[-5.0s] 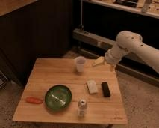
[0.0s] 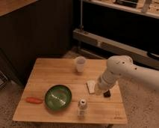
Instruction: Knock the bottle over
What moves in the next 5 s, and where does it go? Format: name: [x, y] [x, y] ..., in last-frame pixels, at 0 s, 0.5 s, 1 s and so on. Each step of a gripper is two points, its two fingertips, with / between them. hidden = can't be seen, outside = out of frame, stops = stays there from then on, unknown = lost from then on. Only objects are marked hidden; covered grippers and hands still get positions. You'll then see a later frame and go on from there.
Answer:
robot's right gripper: [96, 92]/[97, 92] [95, 93]/[96, 93] [94, 93]/[95, 93] [92, 93]/[93, 93] [92, 95]/[93, 95] [89, 95]/[91, 95] [88, 96]/[89, 96] [89, 95]/[90, 95] [95, 94]/[97, 94] [97, 109]/[98, 109] [101, 118]/[102, 118]

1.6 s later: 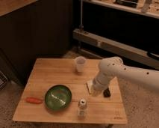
robot's right gripper: [92, 94]/[94, 94] [91, 95]/[92, 95] [89, 95]/[90, 95] [87, 96]/[88, 96] [91, 95]/[92, 94] [95, 96]/[96, 95] [99, 112]/[100, 112] [100, 120]/[101, 120] [94, 127]/[95, 127] [88, 124]/[88, 124] [81, 120]/[81, 120]

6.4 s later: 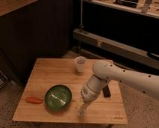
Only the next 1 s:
robot's right gripper: [77, 110]/[79, 109] [83, 108]/[84, 108] [75, 105]/[80, 104]

